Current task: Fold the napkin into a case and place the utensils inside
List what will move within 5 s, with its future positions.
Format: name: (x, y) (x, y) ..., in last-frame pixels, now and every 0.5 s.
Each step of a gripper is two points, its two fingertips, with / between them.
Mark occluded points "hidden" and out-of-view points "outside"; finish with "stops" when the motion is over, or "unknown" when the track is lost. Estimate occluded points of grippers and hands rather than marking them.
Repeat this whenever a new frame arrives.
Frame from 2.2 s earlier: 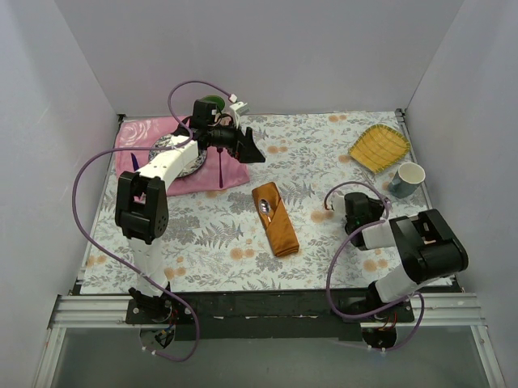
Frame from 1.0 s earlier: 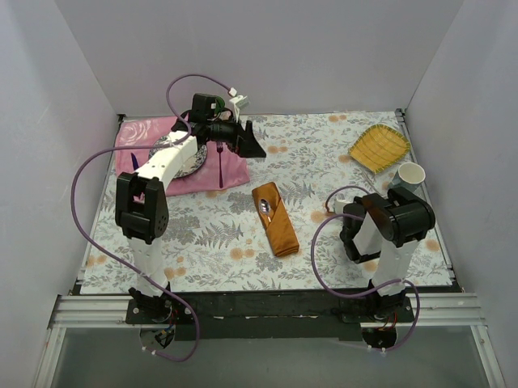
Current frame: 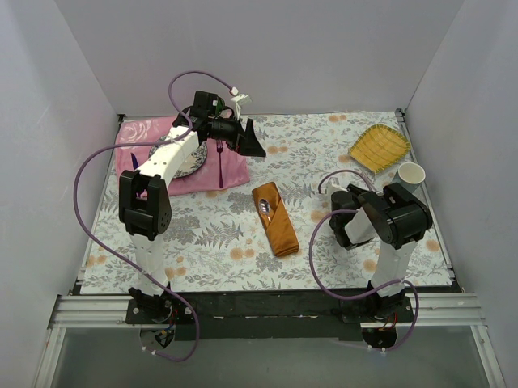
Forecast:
silver fork: (374, 188) (374, 188) (374, 188) (374, 188) (374, 188) (374, 188) (374, 188) (357, 179) (323, 161) (288, 157) (278, 174)
robot's left gripper: (256, 148)/(267, 154) (256, 142)/(267, 149) (256, 145)/(267, 150) (256, 146)/(268, 152) (257, 144)/(268, 150) (257, 141)/(269, 147) (257, 142)/(269, 147) (257, 142)/(268, 148) (249, 133)/(262, 140) (245, 122)/(252, 144) (250, 154)/(245, 178)
robot's right gripper: (376, 199)/(381, 193) (376, 206)/(381, 200) (377, 204)/(382, 199) (380, 202)/(385, 196) (381, 201)/(386, 196) (383, 200)/(387, 196) (384, 198)/(385, 197) (377, 198)/(377, 198) (336, 173)/(336, 173) (291, 154)/(291, 154) (290, 185)/(290, 185)

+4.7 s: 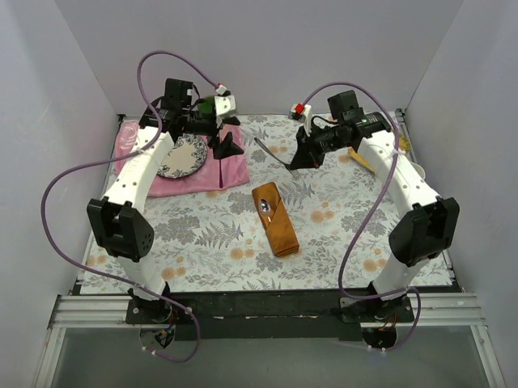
silver fork: (277, 158) (278, 182) (278, 181) (277, 183) (274, 164) (268, 123) (264, 111) (258, 101) (248, 90) (248, 94) (248, 97)
robot's left gripper: (241, 124)/(245, 152) (254, 159)/(248, 183) (257, 169)/(254, 186) (259, 174)/(257, 184) (263, 171)/(263, 173) (252, 142)/(252, 143) (250, 127)/(250, 127) (248, 122)/(248, 123) (239, 111)/(239, 112) (238, 118)/(238, 118) (238, 119)/(238, 119)
robot's right gripper: (289, 167)/(289, 167) (291, 187)/(291, 187) (293, 184)/(293, 184) (292, 186)/(292, 186) (290, 182)/(295, 162) (317, 84)/(334, 72) (305, 89)/(310, 80) (290, 99)/(293, 91) (276, 82)/(277, 79) (267, 76)/(268, 75) (265, 76)/(267, 75)

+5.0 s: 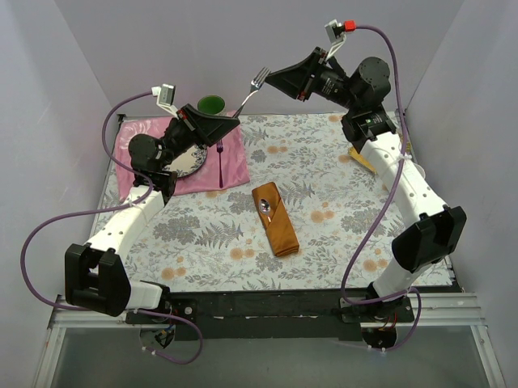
silver fork: (248, 97) (247, 101) (248, 103) (248, 101) (249, 103) (250, 108) (258, 120) (270, 151) (269, 170) (269, 181) (272, 190)
robot's left gripper: (238, 119)/(238, 119) (239, 121)/(239, 121) (238, 123)/(239, 123) (238, 123)/(238, 123) (240, 124)/(240, 124) (243, 126)/(243, 126) (231, 130)/(236, 133) (216, 154)/(226, 162) (219, 144)/(228, 147) (247, 155)/(249, 154) (252, 139)/(258, 155)
robot's right gripper: (266, 76)/(267, 75) (265, 76)/(265, 76) (267, 82)/(273, 75) (276, 79)/(281, 76) (267, 81)/(270, 79) (267, 76)/(267, 76) (274, 82)/(274, 82) (272, 120)/(272, 120) (264, 144)/(264, 144) (265, 149)/(265, 149) (267, 164)/(267, 164)

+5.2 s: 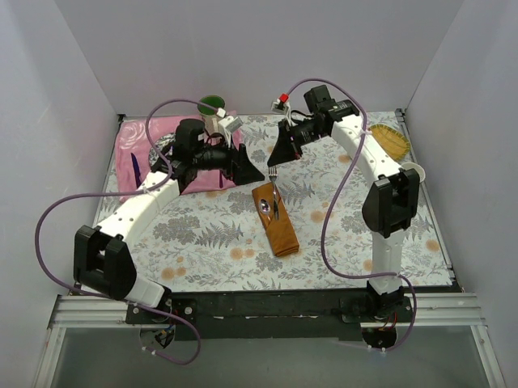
silver fork: (274, 192) (270, 192) (269, 185) (268, 188) (266, 190) (266, 191) (263, 179) (264, 167) stops
robot's left gripper: (253, 166)/(264, 176) (247, 169)/(262, 173) (238, 167)/(248, 168) (252, 167)/(257, 170) (258, 167)/(261, 170) (263, 168)/(263, 169) (257, 165)/(258, 165) (252, 147)/(253, 147) (253, 145)/(253, 144) (252, 143)/(253, 143) (234, 132)/(239, 133)
robot's right gripper: (266, 165)/(266, 165) (262, 168)/(262, 168) (262, 159)/(262, 159) (262, 158)/(262, 158) (259, 161)/(259, 161) (257, 163)/(257, 163) (266, 152)/(265, 144) (272, 168)/(270, 168) (266, 168)/(264, 168) (262, 172)/(262, 172) (262, 178)/(262, 178)

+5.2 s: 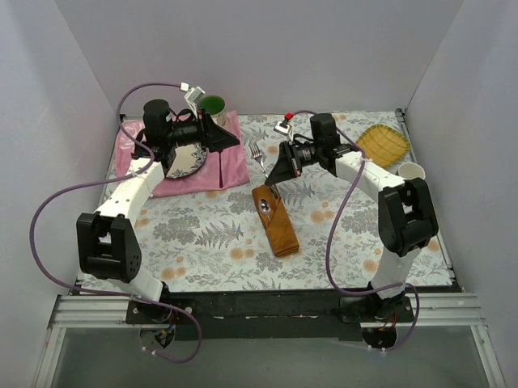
silver fork: (264, 170) (261, 177) (262, 178) (263, 181) (263, 185) (264, 188) (264, 190) (267, 192) (269, 196) (270, 199) (270, 200)
robot's left gripper: (236, 138)/(239, 140) (245, 147)/(247, 151) (249, 150)/(251, 154) (254, 155)/(254, 155) (258, 162)/(258, 163) (258, 165)/(259, 165) (258, 168)/(258, 168) (263, 172)/(263, 173) (266, 178)/(267, 178) stops
robot's right gripper: (264, 183)/(264, 183) (262, 190)/(262, 190) (262, 192)/(262, 192) (262, 193)/(262, 193) (290, 176)/(297, 174) (300, 175)/(309, 171) (303, 173)/(312, 170) (304, 172)/(313, 169) (305, 172)/(313, 169) (299, 181)/(305, 179) (286, 190)/(291, 189)

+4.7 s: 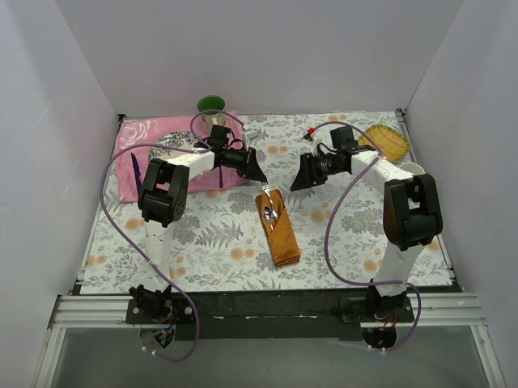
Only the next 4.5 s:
silver fork: (270, 200) (270, 200) (270, 200) (271, 201) (273, 204) (277, 211) (279, 219) (280, 223) (281, 227) (282, 229)
robot's left gripper: (267, 180)/(267, 180) (267, 180)/(267, 180) (267, 180)/(267, 180) (268, 180)/(268, 181) (270, 184)/(270, 184) (274, 191)/(275, 191) (276, 200)/(277, 200) (278, 203)/(278, 203) (279, 207)/(280, 207) (281, 208)/(282, 209)
robot's right gripper: (291, 189)/(297, 187) (280, 190)/(285, 188) (278, 192)/(281, 191) stops

